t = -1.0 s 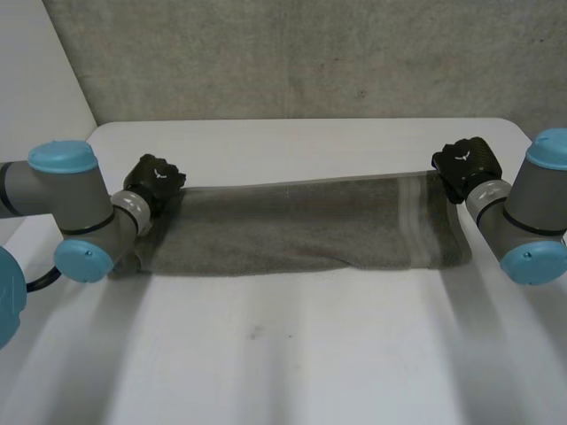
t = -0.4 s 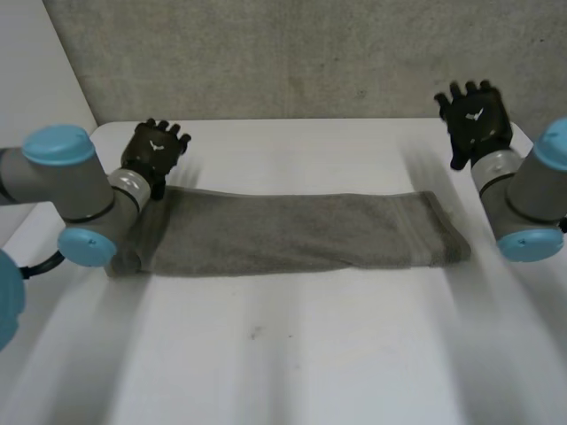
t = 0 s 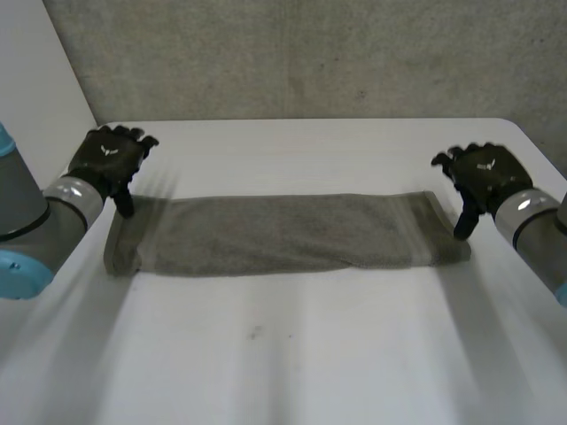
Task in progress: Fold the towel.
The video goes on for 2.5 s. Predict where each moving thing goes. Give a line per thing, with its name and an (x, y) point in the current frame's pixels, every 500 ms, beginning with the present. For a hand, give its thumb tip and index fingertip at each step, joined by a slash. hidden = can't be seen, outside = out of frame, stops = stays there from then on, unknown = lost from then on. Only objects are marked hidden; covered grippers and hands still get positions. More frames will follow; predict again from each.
gray towel: (285, 234) (285, 234) (351, 243) (338, 238) (327, 250) (322, 248)
left hand: (128, 215)/(157, 143) (138, 262)/(169, 192) (137, 258)/(166, 183) (140, 259)/(167, 184) (152, 253)/(183, 176) (185, 228)/(197, 145)
right hand: (459, 236)/(433, 163) (448, 269)/(428, 227) (554, 212)/(549, 197) (305, 179)/(291, 166) (349, 256)/(313, 181) (376, 221)/(359, 186)

